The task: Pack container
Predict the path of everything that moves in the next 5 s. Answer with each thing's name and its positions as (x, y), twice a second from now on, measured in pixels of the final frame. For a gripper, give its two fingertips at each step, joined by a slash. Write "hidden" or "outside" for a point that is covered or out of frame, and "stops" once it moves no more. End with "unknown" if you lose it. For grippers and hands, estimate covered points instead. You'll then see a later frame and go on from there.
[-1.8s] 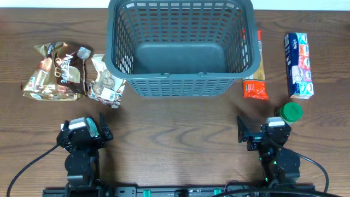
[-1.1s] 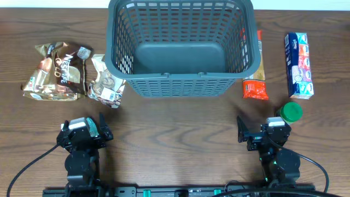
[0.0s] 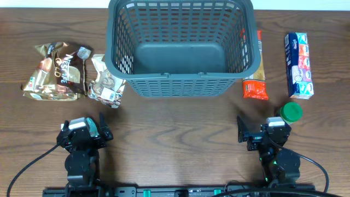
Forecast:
right gripper: (238, 116)/(276, 112) (238, 116)/(276, 112) (238, 116)/(276, 112) (246, 107)/(284, 105) (286, 67)/(319, 72) (313, 36)/(344, 46) (294, 42)/(327, 49) (275, 49)/(309, 53) (259, 54)/(293, 57) (252, 58)/(281, 63) (249, 57)/(277, 61)

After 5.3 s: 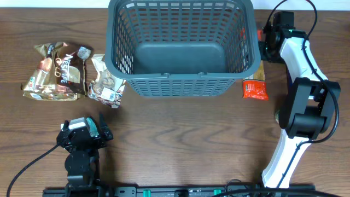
orange-ended spaghetti packet: (254, 65) (254, 65) (254, 65) (271, 56) (289, 48) (307, 40) (277, 24) (229, 14) (191, 23) (186, 44) (185, 55)
right gripper: (253, 55)/(282, 59) (250, 60)/(278, 66) (247, 62)/(272, 65) (264, 56)/(287, 59) (281, 49)/(301, 53) (298, 43)/(316, 47) (268, 36)/(284, 30) (223, 32)/(231, 13) (186, 34)/(192, 14) (182, 54)/(186, 36) (182, 63)/(186, 45)

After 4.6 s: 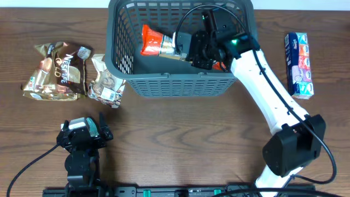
orange-ended spaghetti packet: (185, 49) (185, 57) (185, 65) stops
right gripper: (181, 57)/(185, 40) (182, 65)/(186, 46) (183, 72)/(187, 52) (223, 62)/(237, 50) (273, 48)/(299, 46) (310, 45)/(342, 51) (312, 56)/(341, 63) (295, 61)/(325, 68) (290, 66)/(321, 71) (286, 71)/(317, 74) (289, 71)/(313, 74)

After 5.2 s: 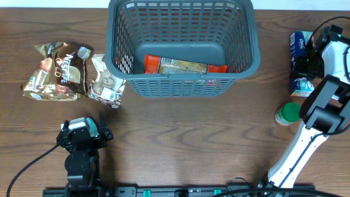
blue Kleenex tissue multipack: (302, 63) (296, 57) (292, 23) (269, 9) (218, 23) (177, 35) (182, 34) (180, 48) (182, 51) stops
right gripper: (291, 70)/(312, 73) (286, 66)/(306, 69) (286, 38)/(305, 33) (267, 26)/(282, 14) (218, 37)/(228, 21) (179, 45)/(185, 26) (182, 44)/(189, 25) (184, 52)/(181, 21) (208, 40)/(203, 13) (269, 27)/(301, 39) (290, 43)/(323, 59)

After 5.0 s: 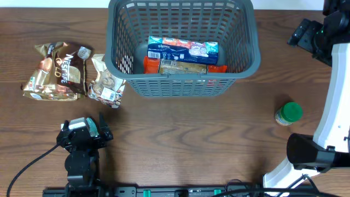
right gripper: (290, 43)/(323, 59) (291, 59)/(324, 79) (286, 85)/(318, 106) (285, 94)/(316, 113) (277, 98)/(309, 117) (272, 103)/(305, 123) (271, 107)/(302, 126) (273, 106)/(299, 123) stops

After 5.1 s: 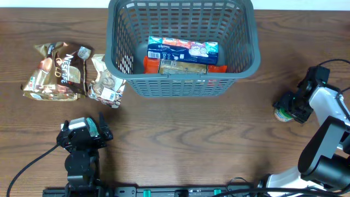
small green-lidded jar: (286, 111) (286, 110) (285, 110) (285, 111) (285, 111) (285, 111) (286, 110) (288, 108) (289, 107) (300, 83) (293, 27)
right gripper: (275, 105)/(296, 120) (277, 104)/(296, 118) (273, 104)/(299, 121) (272, 107)/(296, 123) (273, 107)/(295, 121) (273, 107)/(294, 121) (273, 106)/(295, 120) (274, 104)/(296, 118) (276, 102)/(297, 117) (288, 80)/(309, 94) (273, 30)/(296, 44)

